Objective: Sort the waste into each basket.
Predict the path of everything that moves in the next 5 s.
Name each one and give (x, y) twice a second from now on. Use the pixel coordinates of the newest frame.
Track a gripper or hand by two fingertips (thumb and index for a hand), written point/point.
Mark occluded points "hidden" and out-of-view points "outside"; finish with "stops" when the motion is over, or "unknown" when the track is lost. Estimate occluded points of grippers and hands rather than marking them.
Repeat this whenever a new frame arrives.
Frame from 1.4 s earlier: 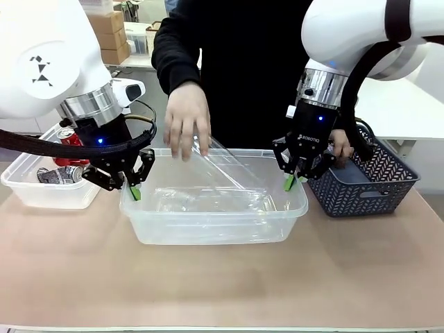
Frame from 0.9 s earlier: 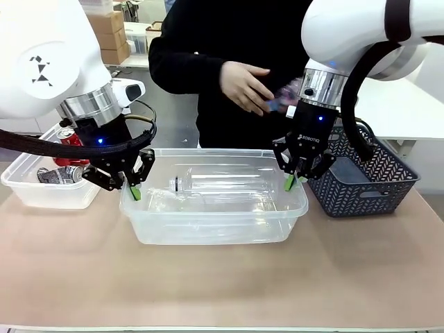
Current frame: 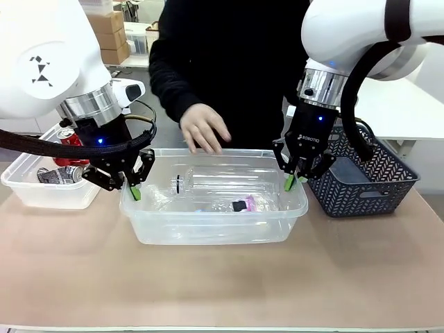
clear plastic bin: (214, 196) (214, 196) (214, 196) (214, 181) (214, 170) (214, 170) (214, 169) (213, 165) (212, 165) stops
large clear plastic bottle: (225, 184) (225, 184) (225, 184) (224, 171) (223, 161) (222, 161) (222, 160) stops
small plastic bottle with pink label and blue cap: (234, 207) (234, 207) (234, 207) (232, 191) (231, 180) (231, 179) (231, 178) (229, 175) (227, 176) (225, 179) (225, 179)
crumpled clear plastic packaging: (205, 204) (205, 204) (205, 204) (204, 188) (204, 177) (204, 177) (204, 176) (203, 173) (201, 173) stops
hand on the left: (230, 139)/(221, 153) (191, 123)/(185, 140) (156, 111)/(167, 139) (157, 123)/(172, 151) (162, 132)/(175, 157) (162, 132)/(176, 157) (162, 131)/(176, 157) (162, 127)/(177, 153) stops
hand on the right: outside outside (261, 107)/(253, 133) (265, 124)/(254, 149) (265, 133)/(255, 151) (265, 133)/(255, 151) (264, 133)/(255, 151) (260, 130)/(255, 149) stops
robot's left gripper: (137, 197)/(135, 197) (137, 197)/(135, 197) (137, 197)/(135, 197) (148, 177)/(146, 177) (153, 176)/(151, 176) (153, 174)/(151, 174) (157, 172)/(147, 174) (163, 150)/(134, 158) (154, 127)/(120, 140) (158, 145)/(124, 158) (157, 139)/(122, 152)
robot's right gripper: (291, 190)/(288, 189) (291, 190)/(288, 189) (291, 190)/(288, 189) (283, 165)/(281, 165) (275, 163)/(273, 163) (276, 161)/(274, 160) (280, 161)/(271, 159) (287, 147)/(267, 141) (306, 138)/(276, 124) stops

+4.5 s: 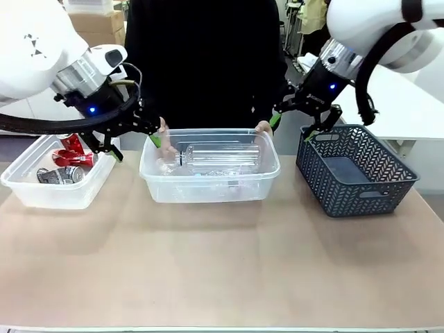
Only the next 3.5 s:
clear plastic bin: (210, 165) (210, 165) (207, 163) (212, 136) (170, 160) (154, 169) (148, 171) (148, 171)
large clear plastic bottle: (219, 158) (219, 158) (217, 157) (220, 136) (186, 162) (175, 172) (171, 175) (171, 175)
small plastic bottle with pink label and blue cap: (225, 179) (225, 179) (222, 180) (223, 153) (168, 169) (149, 175) (144, 176) (144, 176)
crumpled clear plastic packaging: (199, 174) (199, 174) (197, 172) (204, 144) (167, 159) (154, 166) (151, 167) (151, 167)
hand on the left: (163, 129)/(178, 154) (162, 129)/(178, 153) (160, 127)/(175, 150) (160, 104)/(160, 127) (155, 119)/(156, 132) outside outside outside
hand on the right: (257, 130)/(254, 148) (257, 130)/(254, 148) (256, 129)/(253, 147) (267, 117)/(259, 146) (212, 144)/(214, 164) (224, 152)/(229, 162) (257, 152)/(262, 154) (273, 151)/(277, 153)
robot's left gripper: (158, 145)/(124, 158) (157, 139)/(122, 152) (141, 99)/(111, 123) (40, 30)/(52, 90) (45, 32)/(55, 92) (41, 32)/(51, 93) stops
robot's right gripper: (304, 139)/(273, 124) (304, 138)/(273, 123) (316, 129)/(289, 103) (392, 116)/(393, 59) (376, 119)/(371, 63) (379, 117)/(374, 61) stops

